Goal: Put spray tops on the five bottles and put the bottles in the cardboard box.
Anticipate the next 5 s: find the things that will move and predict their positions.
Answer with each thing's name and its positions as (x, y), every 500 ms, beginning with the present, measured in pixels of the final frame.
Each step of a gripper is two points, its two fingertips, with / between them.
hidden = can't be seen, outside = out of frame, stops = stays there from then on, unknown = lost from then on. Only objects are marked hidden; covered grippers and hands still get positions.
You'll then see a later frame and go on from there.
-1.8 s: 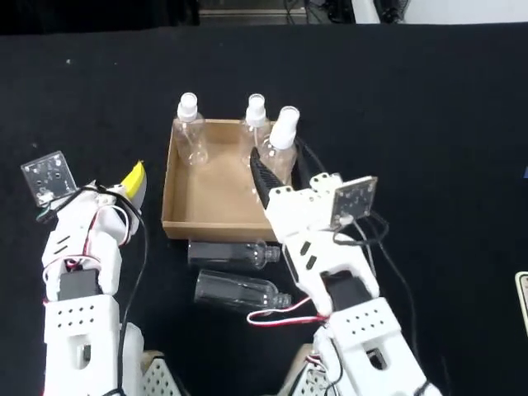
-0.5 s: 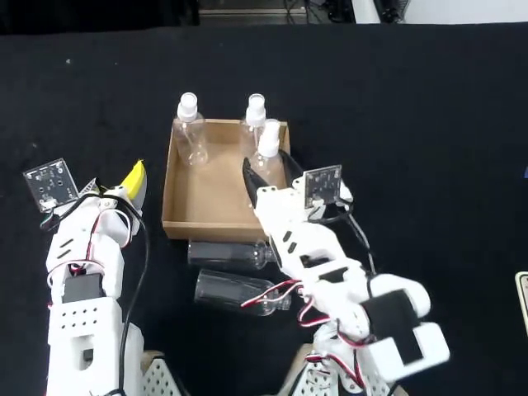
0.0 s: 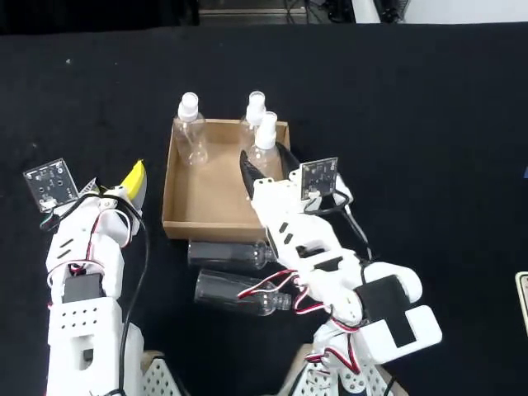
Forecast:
left gripper: (141, 160)/(98, 177) (141, 160)/(98, 177) (141, 160)/(98, 177) (139, 160)/(96, 178) (135, 159)/(92, 179) (135, 159)/(92, 179) (135, 159)/(92, 179) (151, 177)/(107, 184) (171, 199)/(127, 191) (191, 221)/(147, 198) (208, 261)/(175, 229)
right gripper: (243, 150)/(277, 142) (242, 140)/(277, 131) (242, 146)/(278, 136) (246, 150)/(281, 140) (250, 148)/(288, 137) (249, 148)/(291, 136) (248, 147)/(294, 135) (264, 156)/(313, 147) (284, 169)/(335, 164) (304, 181)/(358, 180) (336, 182)/(386, 186)

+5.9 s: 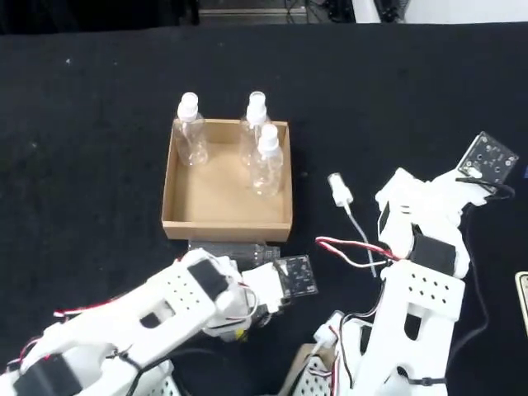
clear plastic bottle: (241, 293) hidden hidden hidden hidden hidden (89, 233) (68, 224) (68, 216) (74, 215) (71, 205)
white spray top with tube: (349, 210) (349, 210) (349, 210) (349, 210) (349, 210) (349, 210) (349, 210) (349, 210) (349, 210) (349, 210) (347, 194)
left gripper: (238, 334)/(225, 285) (207, 331)/(196, 291) (206, 325)/(195, 289) (215, 332)/(204, 296) (200, 319)/(187, 285) (165, 288)/(144, 258) (130, 256)/(101, 232) (92, 215)/(55, 208) (77, 172)/(43, 186) (85, 172)/(50, 186) (81, 162)/(47, 176)
right gripper: (394, 185)/(437, 196) (394, 185)/(437, 196) (394, 185)/(437, 196) (394, 185)/(437, 196) (394, 185)/(437, 196) (394, 185)/(436, 196) (393, 185)/(436, 196) (378, 181)/(423, 188) (335, 187)/(375, 183) (331, 196)/(353, 188) (333, 178)/(351, 173)

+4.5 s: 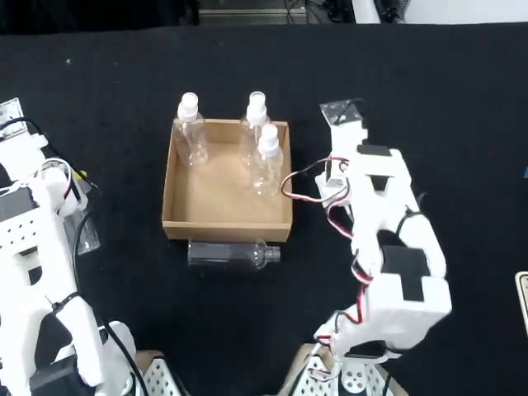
clear plastic bottle: (74, 215) (71, 205) (78, 183) (139, 179) (183, 192) (188, 197) (188, 197) (188, 197) (188, 197) (197, 189) (211, 175)
white spray top with tube: (349, 210) (347, 194) (356, 164) (330, 118) (281, 81) (246, 80) (219, 96) (192, 112) (188, 152) (198, 160) (212, 142)
left gripper: (85, 172)/(50, 186) (81, 162)/(47, 176) (94, 142)/(55, 157) (164, 153)/(119, 154) (216, 175)/(170, 165) (224, 180)/(179, 168) (224, 180)/(180, 168) (224, 180)/(181, 168) (224, 180)/(179, 168) (230, 171)/(187, 160) (241, 157)/(201, 147)
right gripper: (331, 196)/(353, 188) (333, 178)/(351, 173) (343, 139)/(365, 136) (317, 84)/(352, 84) (266, 49)/(311, 46) (228, 53)/(273, 47) (199, 75)/(238, 65) (170, 97)/(203, 84) (207, 137)/(230, 119) (265, 151)/(284, 137) (326, 146)/(346, 142)

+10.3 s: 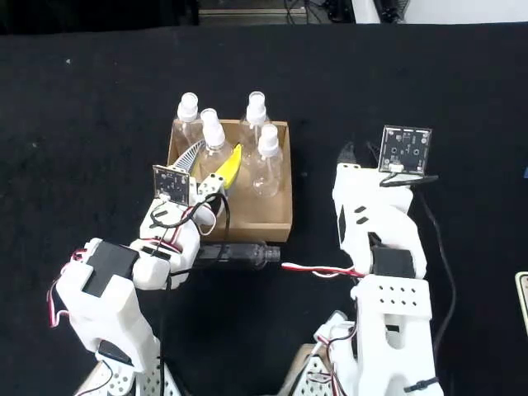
left gripper: (241, 143)/(205, 139) (241, 143)/(205, 139) (240, 143)/(203, 139) (240, 144)/(201, 138) (247, 148)/(199, 143) (247, 151)/(200, 145) (245, 147)/(199, 140) (244, 141)/(198, 133) (243, 136)/(196, 127) (243, 131)/(195, 121) (242, 123)/(192, 114)

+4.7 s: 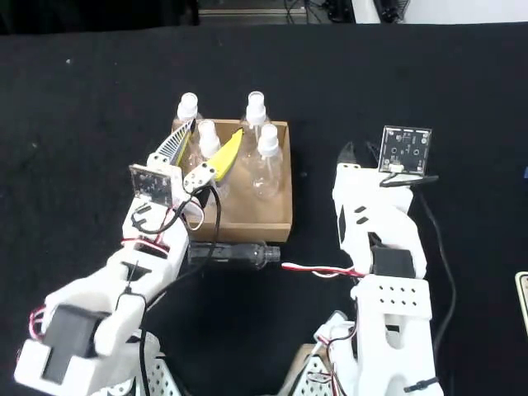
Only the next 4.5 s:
white spray top with tube: (321, 343) (321, 343) (321, 343) (321, 343) (321, 343) (321, 343) (321, 343) (321, 343) hidden (346, 263)
left gripper: (243, 128)/(195, 118) (241, 120)/(190, 111) (226, 110)/(170, 101) (219, 192)/(169, 172) (292, 287)/(257, 252) (318, 317)/(287, 284) (335, 336)/(311, 314) (334, 343)/(317, 329) (345, 302)/(332, 290) (361, 284)/(336, 257)
right gripper: (349, 142)/(368, 142) (349, 142)/(368, 142) (349, 142)/(368, 142) (374, 145)/(394, 147) outside outside outside outside outside outside

